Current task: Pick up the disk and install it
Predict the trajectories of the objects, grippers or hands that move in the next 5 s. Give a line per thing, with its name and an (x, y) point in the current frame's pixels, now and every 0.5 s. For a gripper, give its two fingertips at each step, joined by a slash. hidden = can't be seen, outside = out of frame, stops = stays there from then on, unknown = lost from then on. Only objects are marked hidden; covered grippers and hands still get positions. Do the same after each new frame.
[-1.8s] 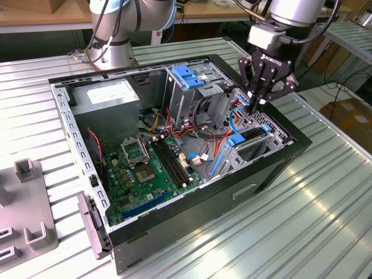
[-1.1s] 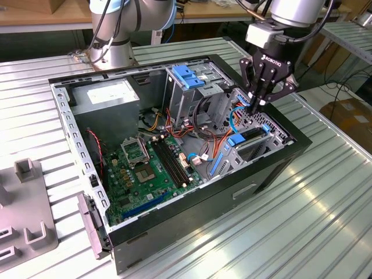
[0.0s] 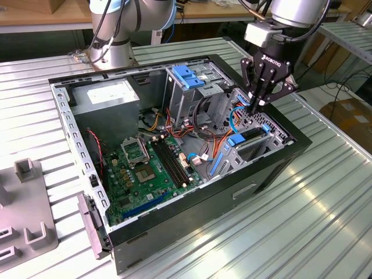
black SATA power connector with colored wires: (251, 112) (251, 114) (251, 116) (252, 118) (253, 119) (254, 120) (255, 121) stops
gripper: (254, 108)/(256, 109) (255, 109)/(257, 111) (254, 109)/(256, 111) (255, 110)/(257, 112) (257, 113)/(260, 115) (258, 114)/(261, 116) stops

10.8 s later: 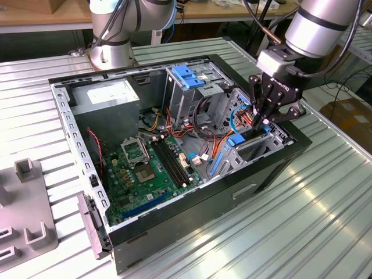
gripper: (257, 123)/(260, 125) (257, 124)/(259, 126) (256, 125)/(259, 127) (256, 124)/(259, 127) (257, 121)/(262, 125) (257, 121)/(261, 125) (259, 123)/(259, 123) (259, 123)/(259, 123) (259, 123)/(259, 123) (262, 117)/(263, 117) (263, 106)/(263, 106)

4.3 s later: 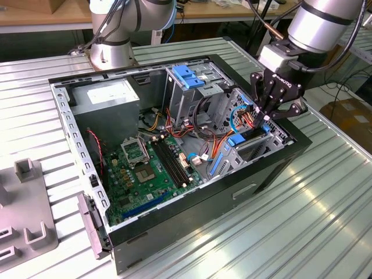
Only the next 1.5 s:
gripper: (261, 120)/(261, 120) (266, 110)/(266, 110) (260, 103)/(260, 103) (256, 100)/(256, 100)

